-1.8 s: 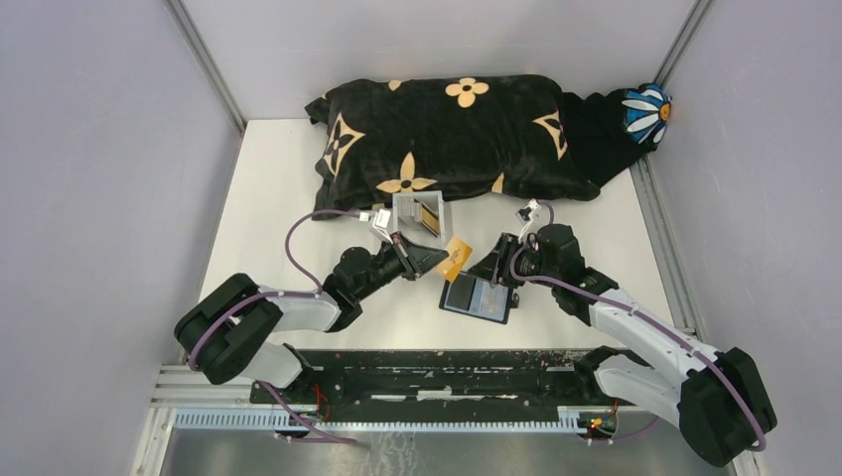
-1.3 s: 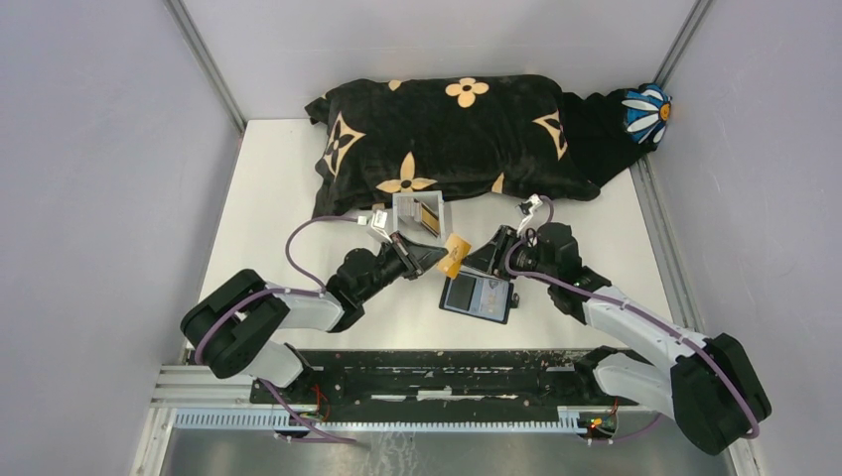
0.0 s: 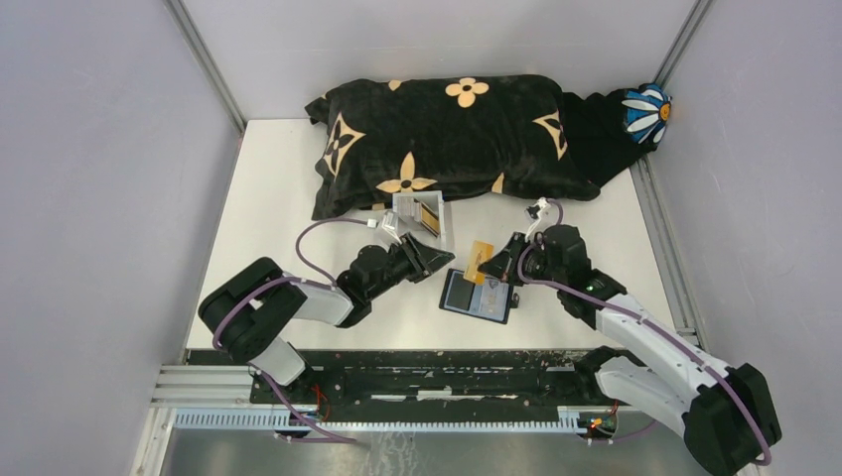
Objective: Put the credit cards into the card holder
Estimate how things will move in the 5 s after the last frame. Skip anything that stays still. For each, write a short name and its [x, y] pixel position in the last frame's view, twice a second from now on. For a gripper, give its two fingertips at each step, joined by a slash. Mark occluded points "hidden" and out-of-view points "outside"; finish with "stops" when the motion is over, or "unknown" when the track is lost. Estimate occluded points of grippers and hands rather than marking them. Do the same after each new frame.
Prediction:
orange credit card: [479, 262] [509, 289] [515, 298] [515, 298] [514, 297] [513, 296] [513, 297] [512, 296] [510, 298] stops
robot's left gripper: [448, 257]/[453, 255] [457, 272]/[457, 272] [459, 279]/[459, 279] stops
robot's right gripper: [479, 267]/[479, 267] [512, 295]/[512, 295] [516, 302]/[516, 302] [512, 300]/[512, 300] [511, 299]/[511, 299] [514, 299]/[514, 299] [513, 301]/[513, 301] [512, 300]/[512, 300] [510, 302]/[510, 302] stops

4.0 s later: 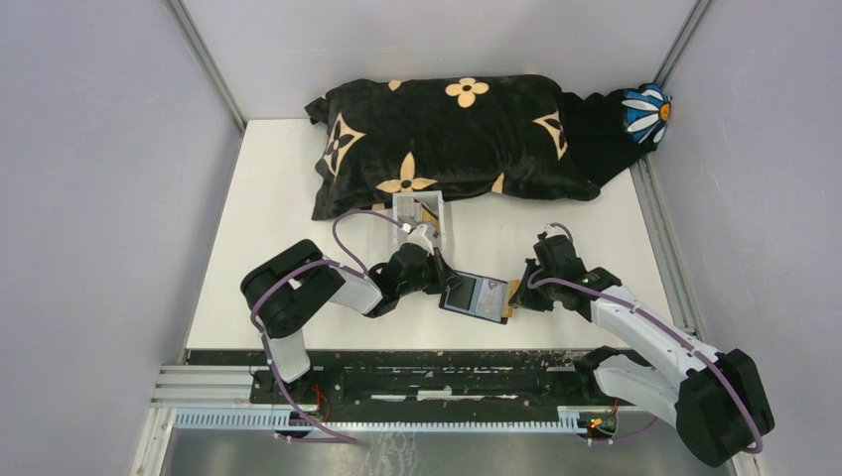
orange credit card: [510, 298] [508, 298] [505, 298] [503, 297] [494, 293] [484, 288] [480, 285] [480, 285] [479, 287] stops
robot's left gripper: [462, 279]/[462, 279] [461, 279]/[461, 279] [461, 279]/[461, 279] [461, 279]/[461, 279] [461, 279]/[461, 279] [459, 279]/[459, 279] [441, 281]/[441, 281] [436, 281]/[436, 281] stops
robot's right gripper: [509, 302]/[509, 302] [508, 305]/[508, 305] [505, 305]/[505, 305] [501, 301]/[501, 301] [494, 294]/[494, 294] [484, 293]/[484, 293] [478, 287]/[478, 287] [480, 289]/[480, 289] [478, 294]/[478, 294] stops

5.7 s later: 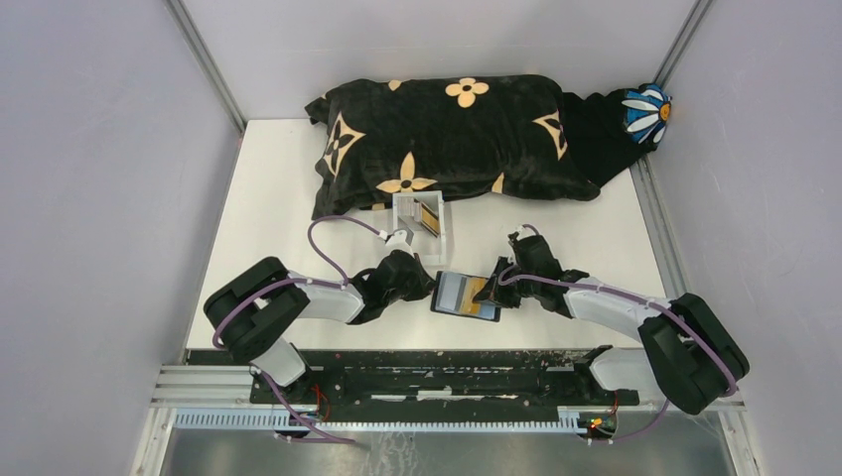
orange credit card: [471, 296] [468, 296] [467, 297] [465, 296] [458, 295] [462, 297] [463, 300] [461, 300] [456, 299] stops
robot's right gripper: [474, 300]/[474, 300] [470, 300]/[470, 300] [470, 301]/[470, 301] [468, 300]/[468, 300] [459, 298]/[459, 298] [461, 298]/[474, 302] [477, 303]/[479, 304] [475, 303]/[475, 303] [469, 302]/[469, 302] [473, 283]/[485, 283] [494, 290]/[511, 289]

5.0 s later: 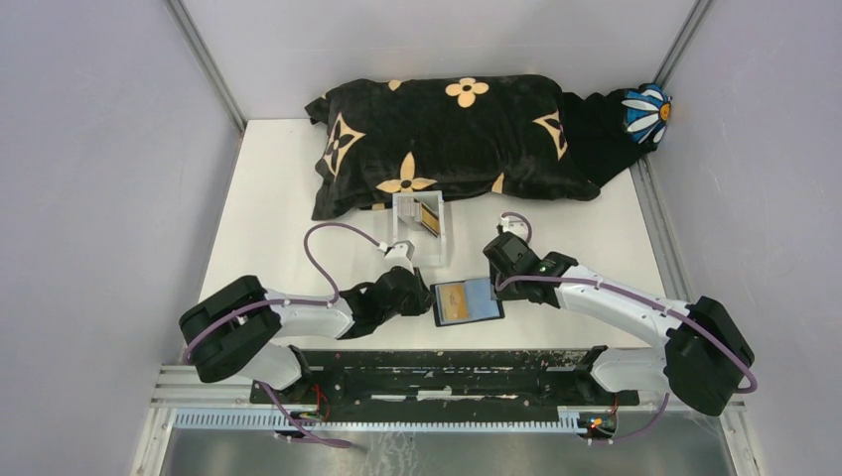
robot's left gripper: [430, 297]/[433, 296] [423, 299]/[429, 299] [426, 302]/[426, 302] [441, 301]/[441, 301] [444, 302]/[444, 302] [453, 293]/[453, 293] [460, 282]/[460, 282] [466, 277]/[466, 277] [429, 301]/[439, 301] [420, 309]/[425, 309] [433, 304]/[433, 304]

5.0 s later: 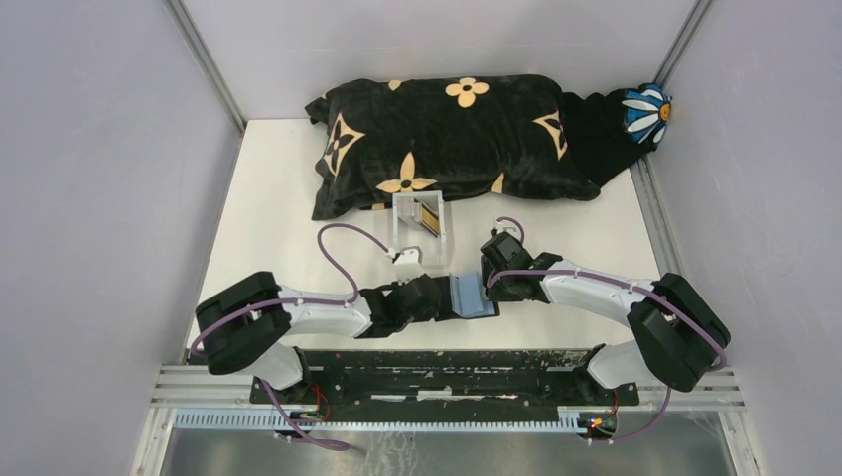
robot's left gripper: [432, 304]/[432, 304] [438, 301]/[438, 301] [439, 292]/[439, 292] [448, 279]/[448, 279] [462, 276]/[462, 276] [464, 282]/[464, 282] [464, 287]/[464, 287] [450, 292]/[450, 292] stops
robot's right gripper: [482, 296]/[498, 296] [477, 295]/[493, 294] [473, 293]/[489, 292] [473, 293]/[489, 292] [473, 293]/[489, 292] [485, 299]/[501, 298] [485, 297]/[502, 296] [479, 288]/[495, 286] [484, 281]/[494, 280] [489, 271]/[498, 270] [488, 269]/[496, 268]

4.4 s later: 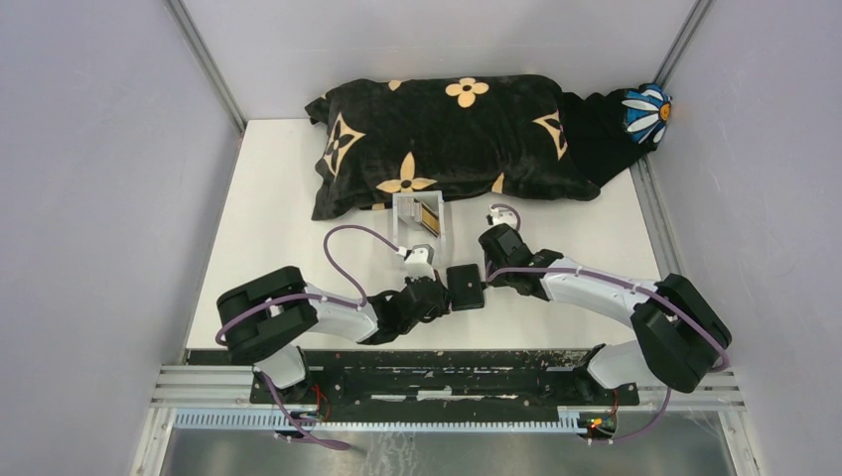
robot's right gripper: [489, 273]/[497, 272] [489, 270]/[498, 269] [489, 272]/[493, 272] [489, 271]/[492, 270] [489, 272]/[489, 272] [483, 275]/[483, 275] [478, 276]/[478, 276] [474, 277]/[474, 277] stops

